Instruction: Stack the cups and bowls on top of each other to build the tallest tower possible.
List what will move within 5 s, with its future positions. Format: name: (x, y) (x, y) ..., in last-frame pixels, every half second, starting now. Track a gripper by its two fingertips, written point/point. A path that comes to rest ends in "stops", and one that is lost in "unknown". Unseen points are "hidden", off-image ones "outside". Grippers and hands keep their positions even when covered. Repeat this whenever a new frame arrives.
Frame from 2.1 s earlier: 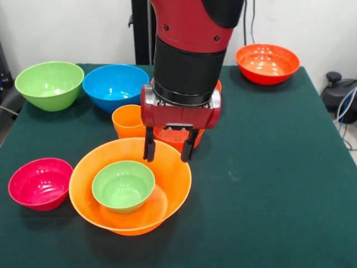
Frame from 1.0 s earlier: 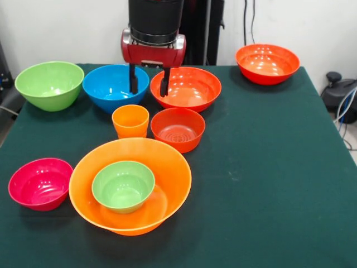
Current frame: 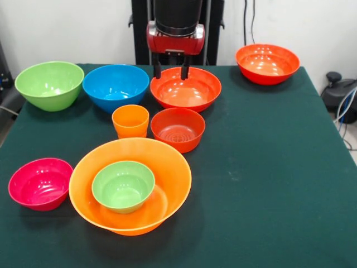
small red-orange bowl: (178, 130) (178, 130) (179, 130) (189, 131) (205, 131) (212, 130) stops
gripper: (182, 80)/(162, 79) (182, 84)/(162, 83) (185, 114)/(167, 112) (202, 132)/(184, 131) (219, 135)/(201, 133) (232, 132)/(214, 130) (236, 124)/(217, 122) (248, 113)/(228, 112) (260, 119)/(240, 118) (244, 137)/(226, 135) (234, 143)/(223, 142)

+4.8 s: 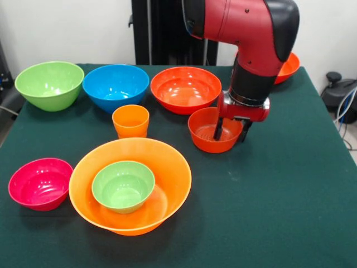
small red-orange bowl: (215, 130) (210, 130) (203, 126) (200, 104) (188, 85) (134, 91) (63, 118) (70, 148) (111, 174) (140, 179) (151, 171)
small light green bowl: (123, 187) (123, 187) (123, 187) (123, 187) (123, 187) (123, 187) (123, 187) (123, 187) (123, 187) (134, 184) (143, 183)
gripper: (238, 143)/(220, 141) (230, 143)/(230, 143) (227, 141)/(227, 141) (223, 115)/(223, 115) (231, 90)/(231, 90) (178, 108)/(178, 108) (89, 136)/(89, 136) (116, 163)/(116, 163) (155, 181)/(155, 181) (173, 188)/(145, 184) (173, 188)/(145, 184)

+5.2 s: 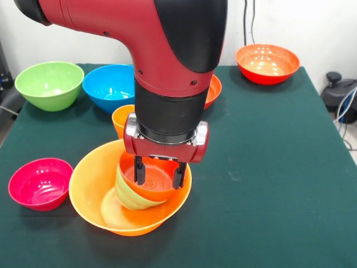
small red-orange bowl: (152, 173) (151, 171) (151, 171) (151, 171) (151, 171) (151, 171) (151, 171) (153, 170) (171, 142) (197, 118) (216, 137)
small light green bowl: (144, 184) (143, 183) (143, 183) (143, 183) (143, 183) (143, 183) (143, 183) (143, 181) (143, 174) hidden hidden
large orange bowl: (131, 187) (131, 187) (131, 187) (131, 187) (131, 187) (131, 187) (131, 187) (131, 185) (137, 165) (140, 152) (134, 163)
gripper: (173, 188)/(146, 184) (172, 188)/(144, 185) (132, 188)/(122, 186) (112, 167)/(112, 167) (122, 103)/(122, 103) (125, 96)/(125, 96) (125, 124)/(125, 124) (142, 139)/(142, 139) (150, 161)/(150, 161) (148, 168)/(148, 168) (145, 173)/(145, 173)

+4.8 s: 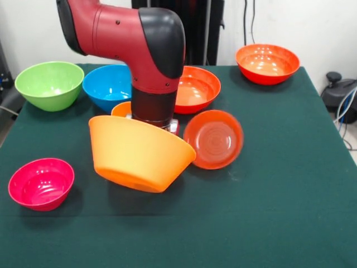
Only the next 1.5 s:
small red-orange bowl: (213, 140) (222, 131) (215, 138) (213, 138)
large orange bowl: (139, 154) (123, 185) (110, 212) (99, 235)
gripper: (146, 171)/(146, 171) (131, 197)/(131, 197) (119, 218)/(119, 218) (107, 236)/(107, 236)

